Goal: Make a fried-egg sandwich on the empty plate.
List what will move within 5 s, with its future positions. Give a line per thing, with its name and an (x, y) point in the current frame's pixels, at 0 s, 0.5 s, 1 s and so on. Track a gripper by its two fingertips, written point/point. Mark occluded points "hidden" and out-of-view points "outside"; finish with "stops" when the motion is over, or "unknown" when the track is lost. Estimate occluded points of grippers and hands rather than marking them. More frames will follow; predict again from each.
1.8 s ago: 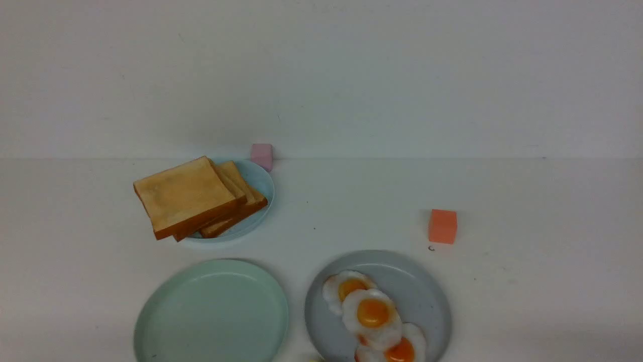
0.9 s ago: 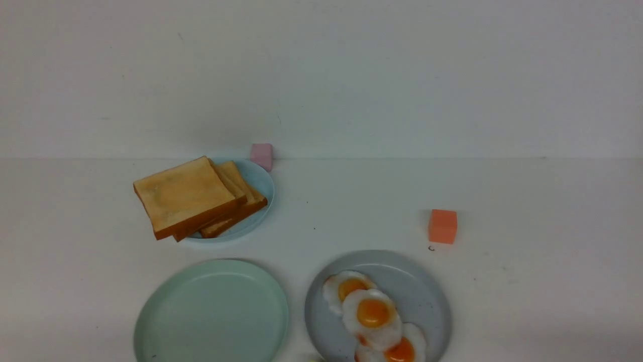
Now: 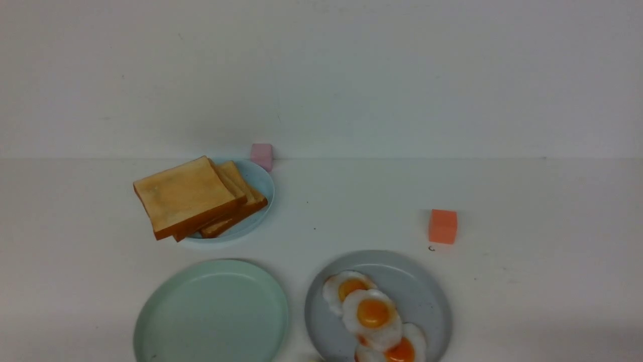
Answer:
toast slice: (186, 197) (186, 197) (186, 197) (186, 197) (186, 197) (186, 197) (189, 196) (193, 181) (198, 204) (207, 284) (212, 319)
robot's left gripper: outside outside outside (79, 260)/(101, 244) (133, 239)/(149, 224) (126, 225)/(152, 203) (157, 214)/(173, 201) (157, 195)/(157, 195) (163, 196)/(163, 196) (168, 323)/(169, 323) (163, 322)/(172, 315)
robot's right gripper: outside outside outside (578, 226)/(601, 226) (506, 291)/(527, 284) (506, 292)/(526, 285) (504, 284)/(524, 277) (509, 292)/(529, 284) (513, 296)/(533, 288) (507, 324)/(527, 316) (437, 275)/(462, 270)

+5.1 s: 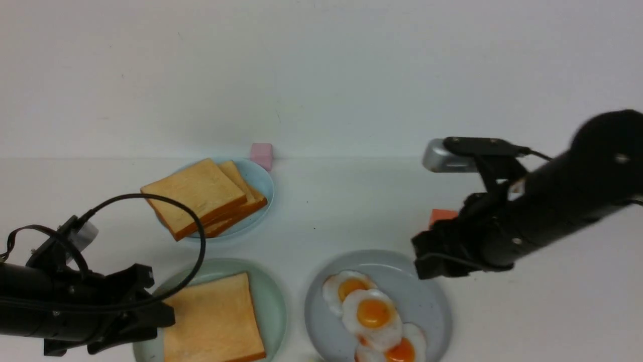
fried egg: (372, 319) (372, 319) (372, 319) (369, 320) (360, 283) (256, 306) (215, 316) stops
robot's left gripper: (159, 328)/(174, 316) (158, 289)/(177, 285) (184, 336)/(190, 340) (191, 348)/(193, 350) outside outside outside (95, 289)/(102, 287) (140, 208)/(147, 203) (148, 228)/(175, 209) (169, 221)/(175, 216)
robot's right gripper: (418, 272)/(443, 268) (394, 297)/(413, 298) (382, 301)/(399, 303) (377, 305)/(388, 308) (375, 270)/(379, 271) (233, 281)/(239, 280) (230, 294)/(257, 289) (345, 195)/(392, 168) (398, 359)/(431, 292) outside/(433, 304) outside/(432, 308)

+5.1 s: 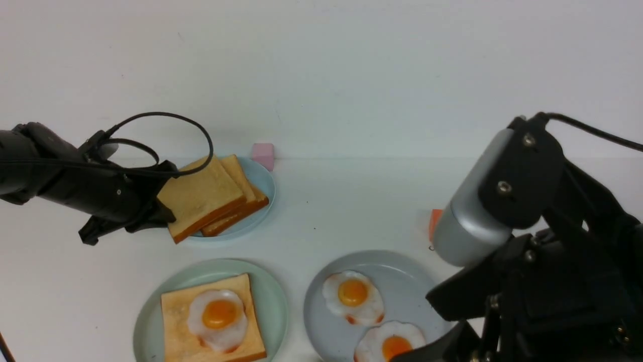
toast slice: (195, 198) (205, 218) (221, 304) stops
robot's left gripper: (171, 219)/(172, 218) (167, 246)/(168, 245) (180, 320)/(182, 319) (142, 325)/(173, 306) (159, 339)/(161, 339) outside outside outside outside outside outside
robot's right gripper: outside/(432, 308) outside/(434, 314) outside/(437, 308) (411, 351)/(432, 314) (462, 314)/(462, 314) (478, 306)/(479, 305) (478, 307)/(479, 305) (478, 308)/(479, 305) (478, 308)/(480, 304) stops

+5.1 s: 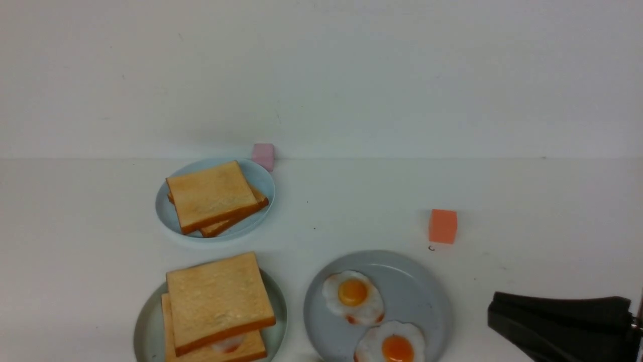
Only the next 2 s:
robot's right gripper: (486, 314)/(490, 306) outside outside stops

